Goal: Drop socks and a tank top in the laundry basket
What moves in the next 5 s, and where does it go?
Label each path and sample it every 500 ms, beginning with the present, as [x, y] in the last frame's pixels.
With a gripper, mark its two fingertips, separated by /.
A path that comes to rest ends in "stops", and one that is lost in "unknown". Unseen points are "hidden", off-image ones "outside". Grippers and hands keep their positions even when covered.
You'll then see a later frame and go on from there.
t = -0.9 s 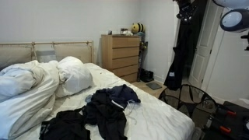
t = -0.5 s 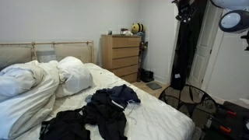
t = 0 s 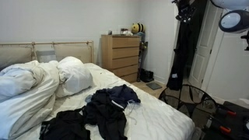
black tank top: [179, 59] [173, 60] [167, 61] [179, 60] [189, 59] [193, 59] [198, 59] hidden hidden hidden hidden
gripper: [188, 25]/[187, 25] [181, 27]/[181, 27] [172, 31]/[172, 31] [182, 32]/[182, 32] [197, 29]/[197, 29] [203, 27]/[203, 27] [205, 26]/[204, 26] [208, 24]/[203, 27] [211, 20]/[199, 28] [202, 22]/[188, 26] [189, 21]/[177, 21]

